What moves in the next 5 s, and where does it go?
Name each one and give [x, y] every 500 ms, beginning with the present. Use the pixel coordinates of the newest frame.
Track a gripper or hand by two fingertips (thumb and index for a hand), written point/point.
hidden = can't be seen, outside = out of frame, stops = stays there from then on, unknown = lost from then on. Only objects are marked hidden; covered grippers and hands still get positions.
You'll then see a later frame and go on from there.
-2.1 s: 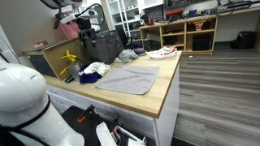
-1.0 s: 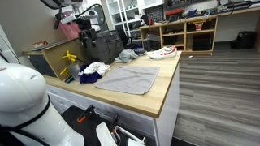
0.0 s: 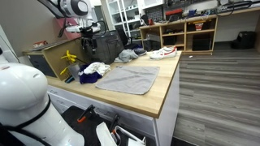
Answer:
hand on the left: outside outside outside outside outside outside outside outside [211, 45]/[209, 47] [181, 27]/[179, 28] outside
gripper: [94, 54]/[87, 53] [94, 55]/[87, 53] [98, 64]/[91, 62] [98, 78]/[91, 75] [98, 87]/[92, 84] [95, 87]/[90, 84] [94, 89]/[91, 86] [100, 87]/[96, 85] [100, 87]/[98, 86] [97, 86]/[97, 86] [94, 86]/[94, 86]

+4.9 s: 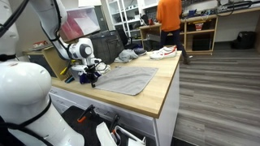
grey towel: [126, 79] [127, 79] [127, 79] [127, 79] [127, 79] [127, 79] [128, 79] [129, 79] [130, 79] stops
gripper: [94, 87]/[94, 87] [95, 85]/[95, 85] [96, 83]/[96, 83] [96, 81]/[96, 81] [97, 80]/[97, 80] [100, 81]/[100, 81] [103, 81]/[103, 81] [106, 82]/[106, 82] [110, 81]/[109, 81] [115, 80]/[114, 80] [118, 81]/[118, 81]

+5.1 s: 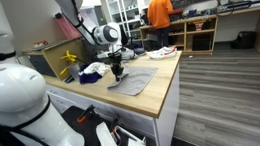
gripper: [118, 81]/[118, 81] [120, 82]/[120, 82] [121, 80]/[121, 80] [124, 80]/[124, 80] [127, 81]/[127, 81] [130, 81]/[130, 81] [132, 81]/[130, 80] [131, 78]/[127, 78] [127, 72]/[122, 72] [127, 73]/[122, 73] [138, 73]/[134, 72]

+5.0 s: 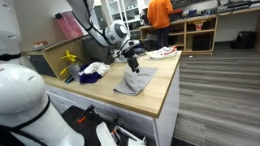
gripper: [138, 73]/[134, 72] [140, 66]/[137, 64] [137, 67]/[136, 63] [134, 67]/[135, 63] [130, 67]/[132, 63] [129, 69]/[131, 66] [131, 69]/[132, 68] [138, 62]/[138, 61] [148, 60]/[148, 60] [155, 63]/[155, 63] [155, 63]/[158, 60]

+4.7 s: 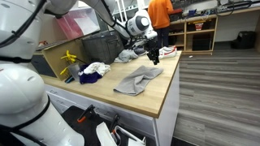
gripper: [156, 64]/[158, 63] [149, 60]/[152, 56] [137, 61]/[137, 58] [134, 70]/[131, 68] [140, 73]/[134, 73] [142, 81]/[135, 81] [148, 88]/[142, 85] [146, 88]/[144, 83] [145, 91]/[144, 87] [145, 91]/[145, 89] [145, 89]/[145, 89]

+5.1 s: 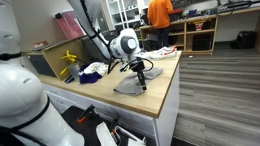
gripper: [145, 89]/[145, 88] [144, 93]/[143, 89] [144, 92]/[143, 91] [144, 89]/[144, 89] [141, 82]/[141, 82] [134, 82]/[135, 82] [139, 84]/[139, 84] [134, 87]/[136, 86] [131, 85]/[136, 81] [131, 81]/[132, 76] [125, 86]/[124, 84]

